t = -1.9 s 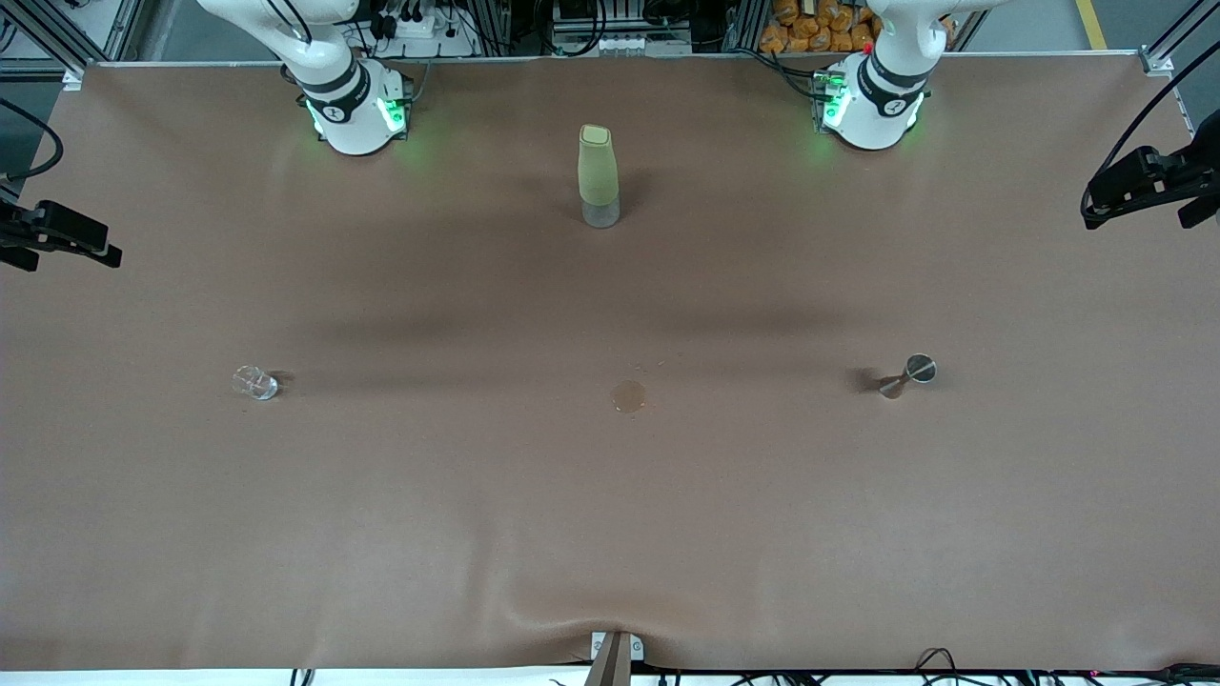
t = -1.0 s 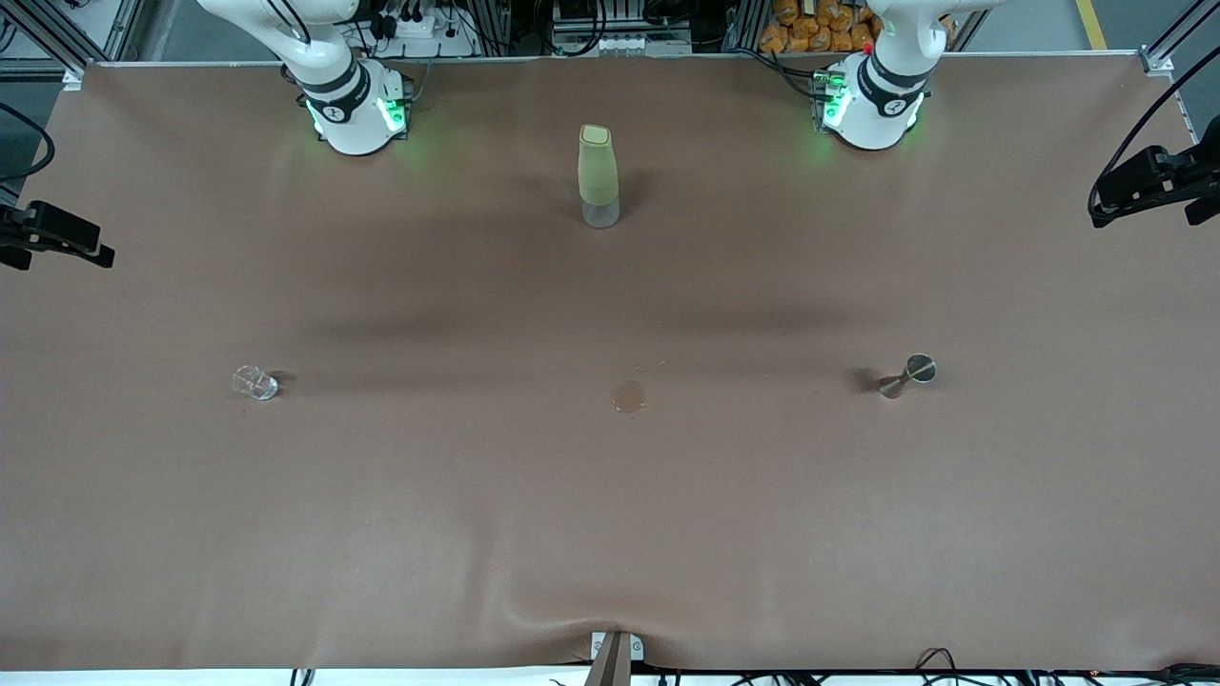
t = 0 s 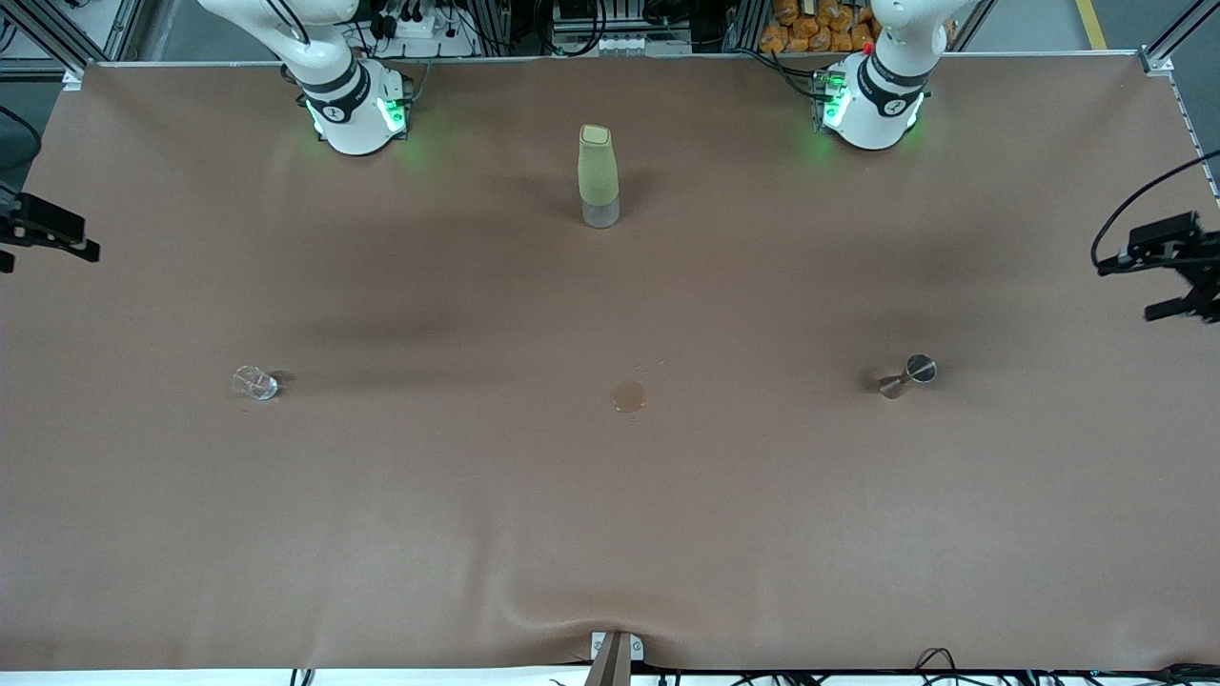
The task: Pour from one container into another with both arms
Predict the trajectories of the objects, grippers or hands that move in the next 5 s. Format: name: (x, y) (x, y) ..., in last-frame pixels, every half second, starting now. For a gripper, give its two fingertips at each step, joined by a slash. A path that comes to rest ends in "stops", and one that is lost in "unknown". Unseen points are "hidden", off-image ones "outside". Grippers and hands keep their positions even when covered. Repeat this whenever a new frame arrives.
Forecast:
robot's left gripper: (1100, 273)/(1144, 314) (1068, 299)/(1092, 347) (1023, 318)/(1034, 372) (990, 333)/(994, 362) (975, 333)/(979, 360) (963, 333)/(967, 359) (961, 334)/(964, 360) (956, 335)/(959, 362) (938, 339)/(942, 365) (919, 350)/(924, 377) (920, 352)/(925, 378)
robot's right gripper: (16, 266)/(96, 256) outside/(42, 232) outside outside/(1, 247) (85, 357)/(104, 300) (159, 393)/(177, 344) (199, 406)/(224, 362) (220, 409)/(248, 366) (228, 407)/(257, 365) (237, 409)/(265, 367) (256, 417)/(283, 375)

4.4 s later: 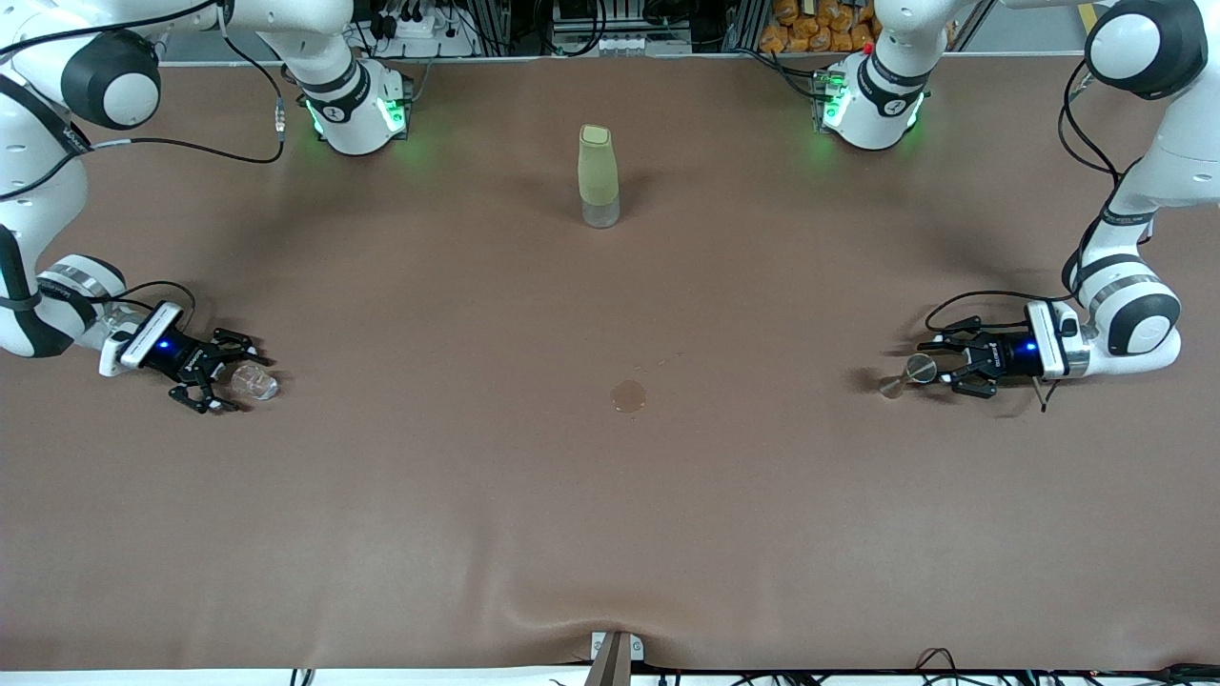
small clear glass: (255, 383) (262, 384) (268, 386) (274, 387) (321, 394) (342, 375) (353, 346) (352, 299) (354, 264) (378, 251) (449, 248)
steel jigger: (907, 375) (907, 375) (907, 375) (907, 375) (907, 375) (907, 375) (907, 375) (907, 375) (906, 378) (890, 379) (863, 384)
robot's left gripper: (920, 349)/(925, 376) (920, 351)/(925, 378) (917, 355)/(922, 382) (907, 359)/(913, 385) (908, 363)/(914, 389) (899, 368)/(904, 392) (898, 368)/(904, 392) (895, 370)/(900, 389) (896, 379)/(899, 389) (877, 377)/(879, 388) (850, 385)/(851, 396)
robot's right gripper: (236, 408)/(264, 366) (253, 416)/(281, 374) (269, 417)/(291, 382) (298, 409)/(304, 399) (350, 414)/(353, 406) (373, 409)/(375, 401) (394, 358)/(395, 349) (393, 303)/(393, 293) (401, 272)/(402, 261) (424, 258)/(425, 247) (498, 262)/(499, 252)

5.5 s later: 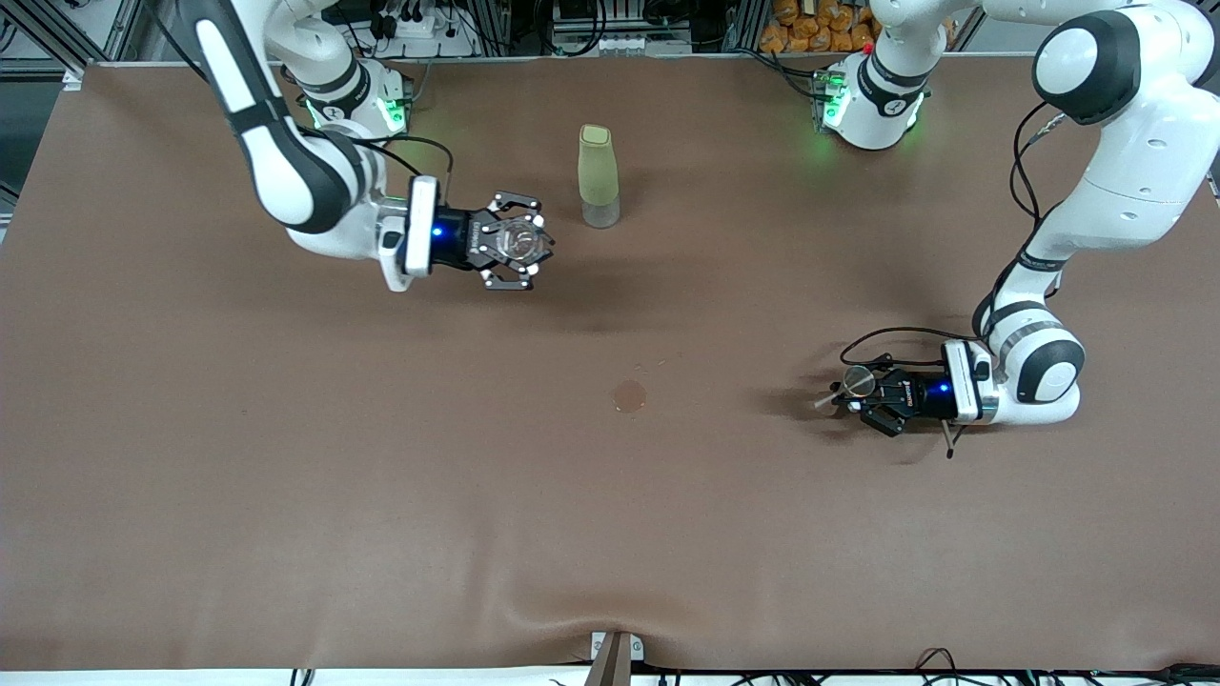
small clear glass: (522, 242) (546, 246) (564, 250) (565, 250) (567, 253) (572, 259) (596, 276) (604, 300) (607, 313) stops
steel jigger: (844, 389) (808, 393) (767, 398) (714, 399) (672, 391) (636, 384) (618, 382) (612, 374) stops
robot's left gripper: (832, 389)/(834, 400) (803, 392)/(804, 404) (754, 398)/(755, 410) (706, 400)/(707, 412) (656, 390)/(657, 402) (628, 383)/(629, 395) (608, 380)/(609, 392) (601, 372)/(603, 385) stops
robot's right gripper: (569, 253)/(570, 243) (606, 257)/(607, 247) (611, 263)/(613, 253) (612, 263)/(613, 253) (612, 264)/(613, 254) (618, 270)/(619, 260) (645, 288)/(646, 278) (655, 314)/(657, 305) (652, 331)/(654, 321) stops

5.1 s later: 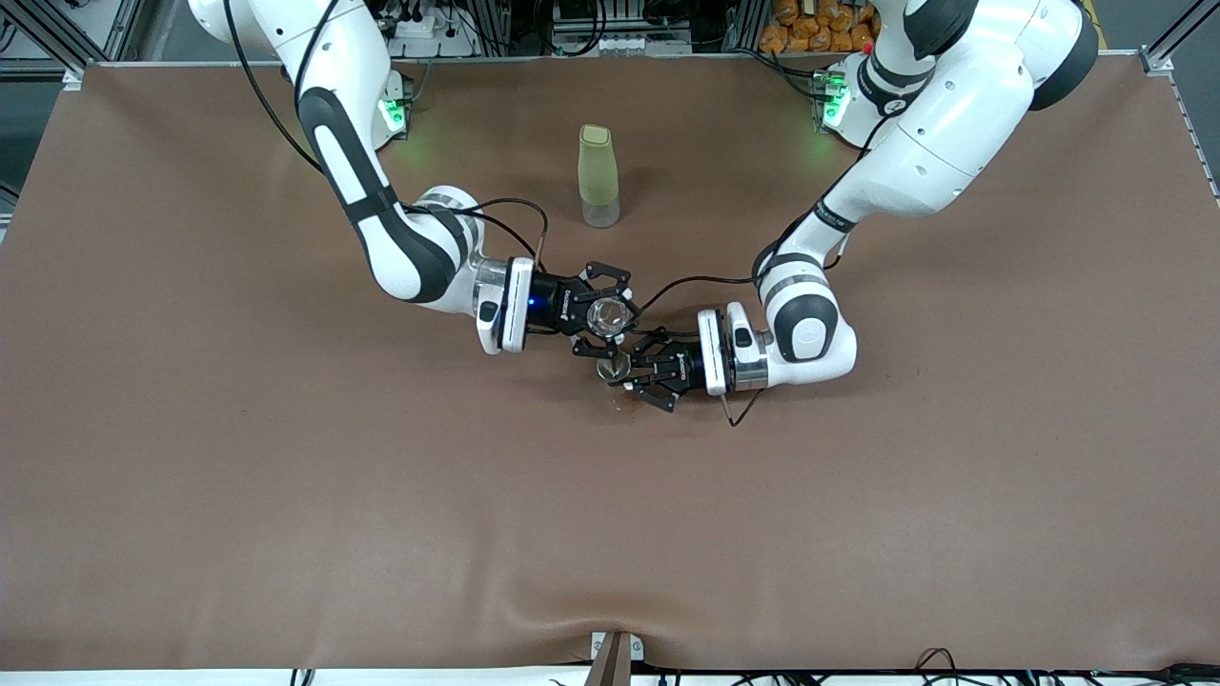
robot's right gripper: (655, 326)/(656, 316) (663, 316)/(664, 307) (661, 311)/(662, 302) (661, 311)/(662, 303) (661, 310)/(662, 303) (661, 309)/(662, 303) (661, 308)/(662, 303) (663, 306)/(663, 302) (666, 304)/(666, 301) (664, 307)/(664, 305) (654, 319)/(653, 318)

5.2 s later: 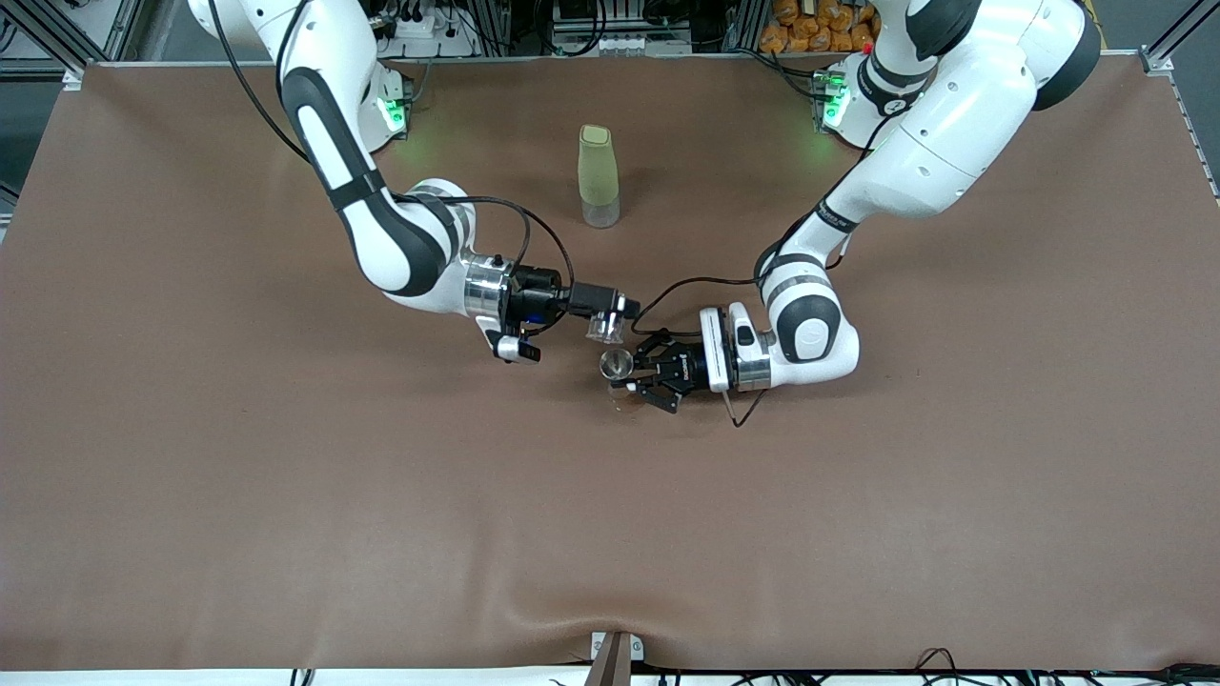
small clear glass: (606, 324) (539, 334) (471, 345) (410, 341) (354, 330) (298, 319) (294, 334) (305, 355) (313, 372) stops
steel jigger: (616, 368) (662, 391) (708, 414) (766, 415) (831, 403) (896, 391) (912, 391) stops
robot's left gripper: (609, 371)/(610, 383) (622, 383)/(624, 395) (682, 417)/(686, 430) (774, 428)/(777, 441) (844, 415)/(847, 428) (896, 389)/(898, 401) (907, 391)/(909, 403) stops
robot's right gripper: (656, 312)/(656, 310) (626, 324)/(628, 316) (525, 357)/(525, 347) (413, 338)/(413, 329) (334, 317)/(333, 308) (317, 318)/(317, 310) (336, 354)/(337, 347) (328, 387)/(331, 379) (340, 385)/(342, 378) (336, 394)/(343, 366) (315, 392)/(324, 346)

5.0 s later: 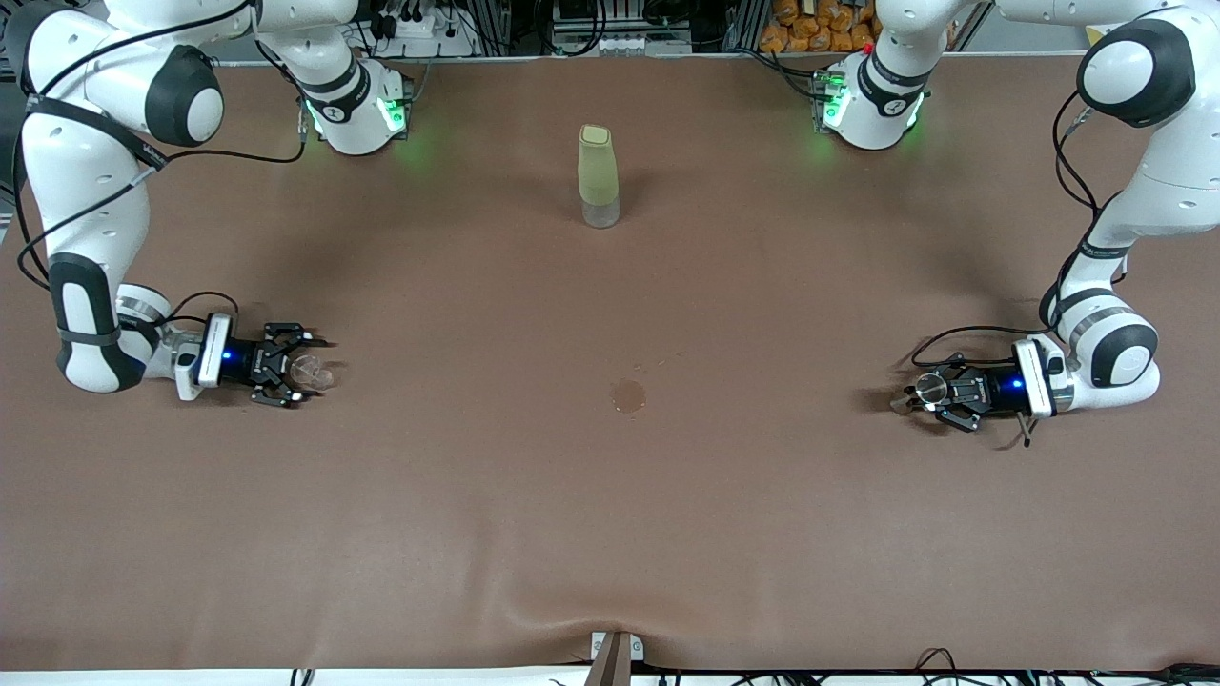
robot's left gripper: (907, 392)/(910, 404) (910, 392)/(912, 403) (914, 381)/(921, 412) (949, 360)/(954, 410) (1043, 360)/(1050, 415) (1110, 330)/(1141, 387) (1043, 277)/(1113, 308) (1015, 278)/(1098, 290) (1040, 238)/(1129, 240) (1039, 221)/(1126, 220) (1032, 220)/(1115, 217)
robot's right gripper: (317, 393)/(325, 346) (280, 378)/(283, 329) (218, 345)/(221, 296) (153, 289)/(167, 246) (108, 237)/(140, 204) (95, 216)/(155, 195) (98, 215)/(167, 200) (77, 222)/(149, 211) (57, 222)/(128, 215) stops

